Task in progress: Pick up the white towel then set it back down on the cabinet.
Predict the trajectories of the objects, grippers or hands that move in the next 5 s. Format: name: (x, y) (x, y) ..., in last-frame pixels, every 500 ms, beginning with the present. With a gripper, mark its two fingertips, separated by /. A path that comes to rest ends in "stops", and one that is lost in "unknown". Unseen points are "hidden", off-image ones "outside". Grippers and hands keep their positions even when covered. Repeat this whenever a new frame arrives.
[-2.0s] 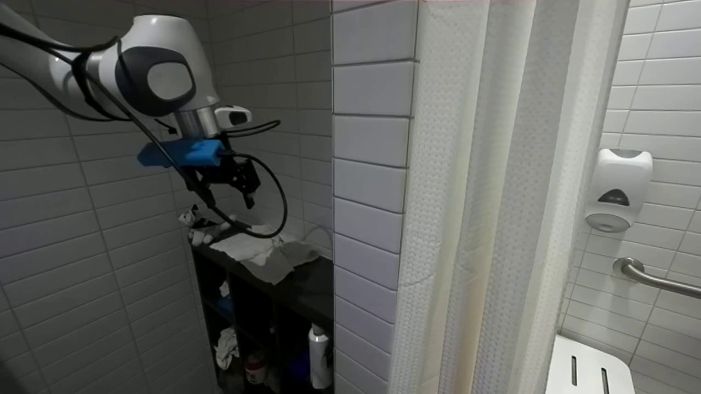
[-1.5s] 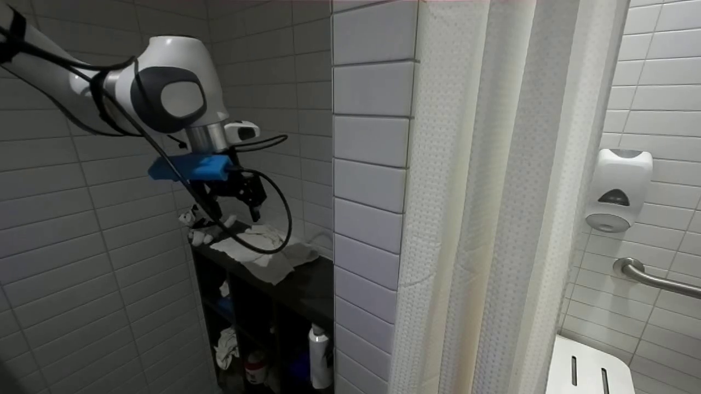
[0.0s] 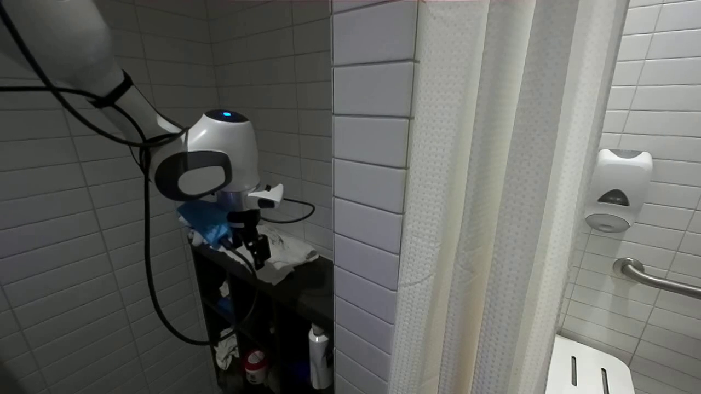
gripper: (260, 268)/(239, 250) (263, 264)/(243, 247) (268, 251)/(248, 235) (274, 250)/(254, 235) (286, 249)/(266, 236) (287, 262)/(264, 252) (285, 270)/(261, 262) stops

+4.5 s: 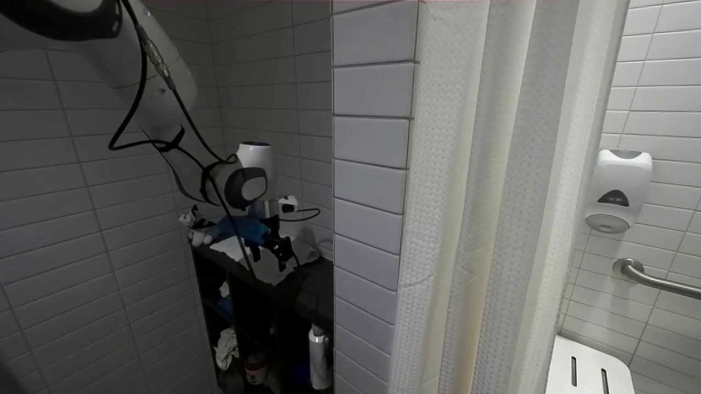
gripper: (283, 271)/(259, 263) (283, 269)/(260, 261) (287, 270)/(264, 262) (292, 273)/(270, 265) (296, 277)/(274, 269) (299, 279)/(277, 271) (296, 279)/(277, 272) (289, 273)/(282, 271) (287, 272)/(286, 272) (287, 271)/(286, 271) (280, 269)/(278, 269)

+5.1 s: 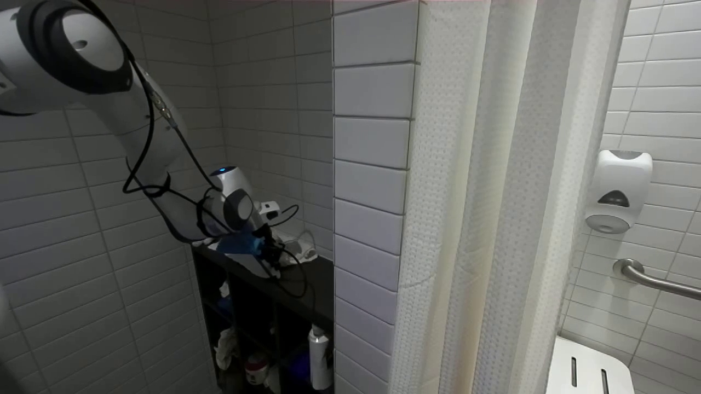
gripper: (279, 268)/(277, 268) (276, 258)/(274, 258) (277, 246)/(276, 246) (273, 238)/(272, 238) (269, 238)/(268, 238) stops

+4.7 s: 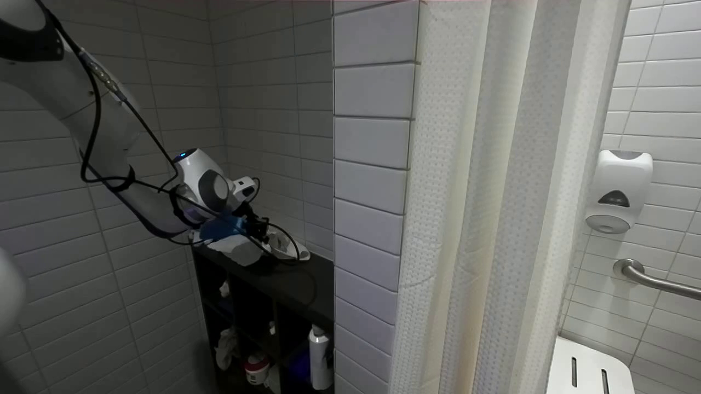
white towel: (253, 244) (253, 244) (251, 244) (248, 244) (240, 242) (218, 227) (201, 207) (163, 187) (150, 168) (171, 154) (177, 150)
gripper: (268, 242)/(266, 242) (267, 242)/(266, 242) (255, 238)/(254, 239) (235, 243)/(234, 243) (211, 218)/(210, 219) (200, 182)/(199, 183) (179, 145)/(178, 146) (140, 113)/(138, 113) (140, 96)/(138, 97) (157, 73)/(156, 73) (163, 76)/(161, 76)

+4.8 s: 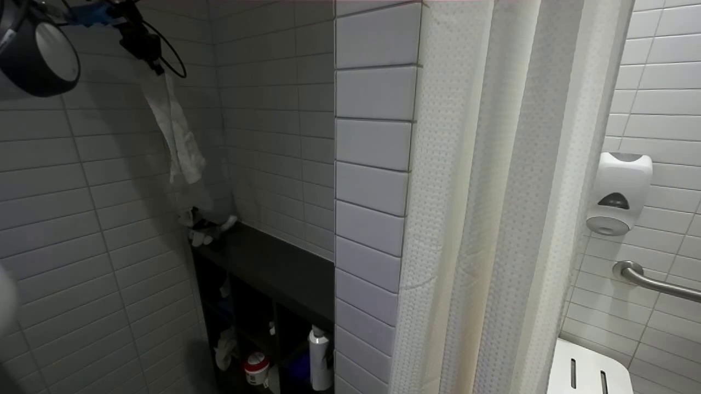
white towel: (181, 149) (172, 152) (163, 154) (156, 156) stops
gripper: (162, 75)/(160, 75) (154, 81)/(153, 81) (138, 81)/(136, 82) stops

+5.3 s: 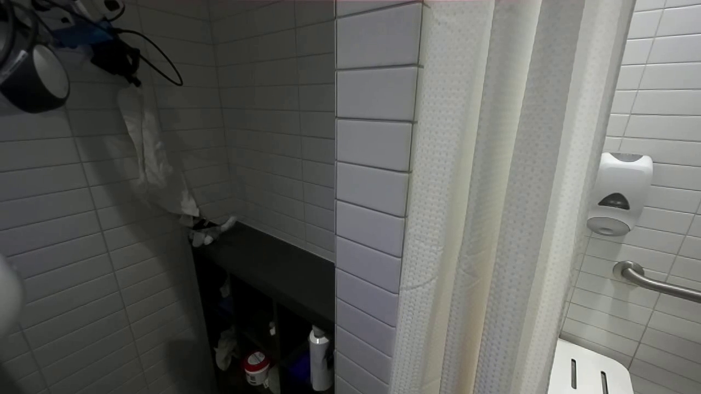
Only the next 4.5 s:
white towel: (157, 158) (166, 155) (187, 150) (198, 147) (208, 147) (217, 148) (220, 148) stops
gripper: (139, 86)/(137, 87) (153, 83)/(152, 84) (175, 81)/(174, 81) (186, 73)/(184, 74) (198, 73)/(196, 73) (210, 74)/(208, 74) stops

